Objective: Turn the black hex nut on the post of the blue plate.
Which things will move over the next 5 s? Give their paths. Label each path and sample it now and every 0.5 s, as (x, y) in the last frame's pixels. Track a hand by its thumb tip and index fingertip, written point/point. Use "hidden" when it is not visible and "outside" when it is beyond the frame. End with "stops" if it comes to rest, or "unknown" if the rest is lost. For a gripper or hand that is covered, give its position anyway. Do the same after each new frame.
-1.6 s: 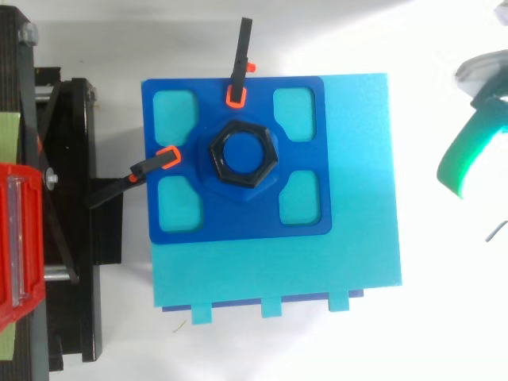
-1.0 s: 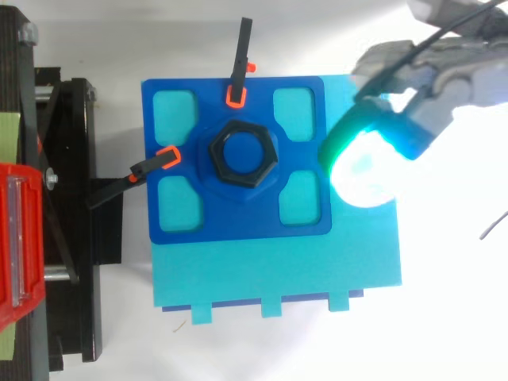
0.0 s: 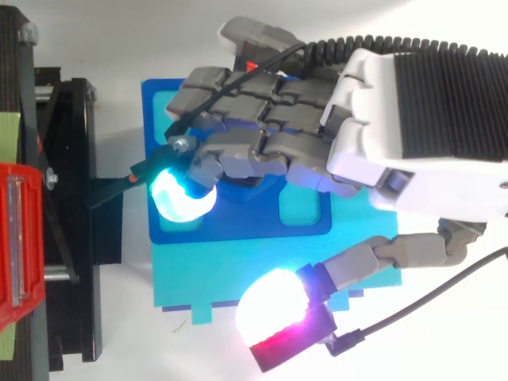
five-fingered robot hand: (266, 315)/(181, 195) (267, 296)/(188, 183) (267, 276)/(195, 170) (268, 257)/(202, 158) (249, 257)/(186, 161) (259, 248)/(190, 159) (273, 219)/(197, 137) (283, 192)/(202, 108) (273, 224)/(181, 148) (249, 254)/(157, 189) (251, 263)/(175, 187)

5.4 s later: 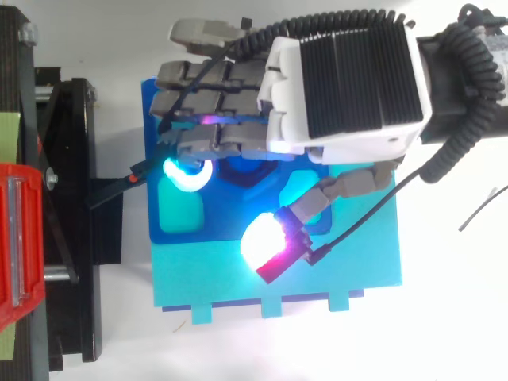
five-fingered robot hand: (260, 246)/(188, 172) (270, 216)/(194, 146) (285, 187)/(203, 119) (280, 203)/(192, 127) (259, 240)/(173, 159) (252, 265)/(173, 184) (258, 271)/(183, 193) (265, 259)/(193, 184) (269, 240)/(196, 166) (283, 202)/(202, 131) (281, 192)/(195, 118)

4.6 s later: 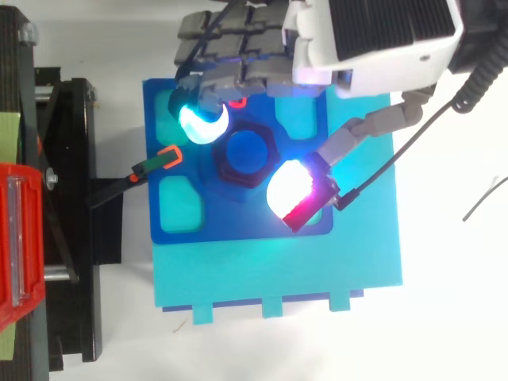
five-fingered robot hand: (286, 194)/(203, 124) (279, 192)/(193, 117) (275, 202)/(189, 123) (273, 228)/(192, 150) (271, 254)/(196, 177) (273, 260)/(198, 184) (281, 236)/(198, 163) (292, 210)/(202, 140) (301, 196)/(211, 126) (284, 223)/(196, 145) (267, 256)/(182, 176)

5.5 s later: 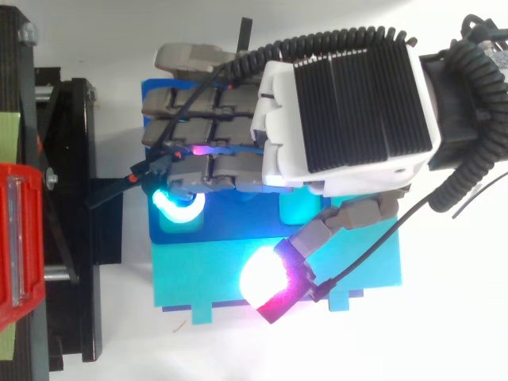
five-fingered robot hand: (260, 282)/(179, 202) (277, 262)/(198, 187) (283, 237)/(201, 165) (295, 202)/(208, 134) (306, 178)/(217, 110) (288, 212)/(194, 134) (272, 249)/(186, 170) (268, 268)/(188, 191) (276, 264)/(200, 191) (281, 256)/(203, 185) (288, 235)/(205, 166)

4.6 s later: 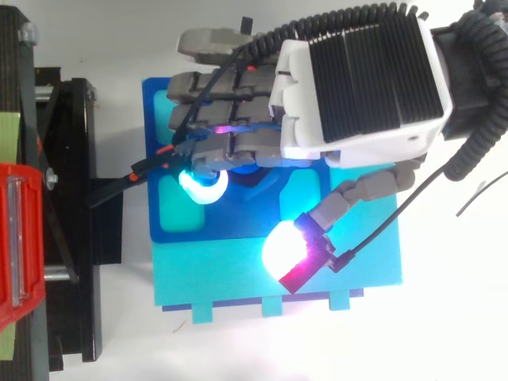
five-fingered robot hand: (282, 255)/(203, 184) (290, 230)/(206, 162) (291, 220)/(205, 152) (288, 220)/(201, 149) (285, 221)/(198, 147) (273, 251)/(188, 174) (262, 272)/(185, 196) (267, 265)/(192, 191) (272, 246)/(194, 174) (279, 223)/(197, 153) (289, 198)/(204, 130)

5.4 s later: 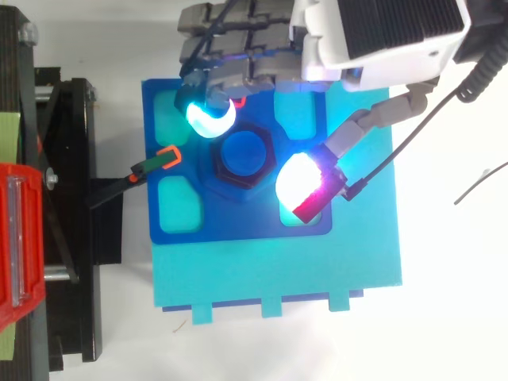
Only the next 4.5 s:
five-fingered robot hand: (295, 186)/(210, 118) (283, 208)/(194, 140) (267, 235)/(173, 168) (262, 240)/(170, 176) (258, 223)/(179, 176) (259, 214)/(182, 174) (260, 207)/(186, 169) (260, 205)/(188, 167) stops

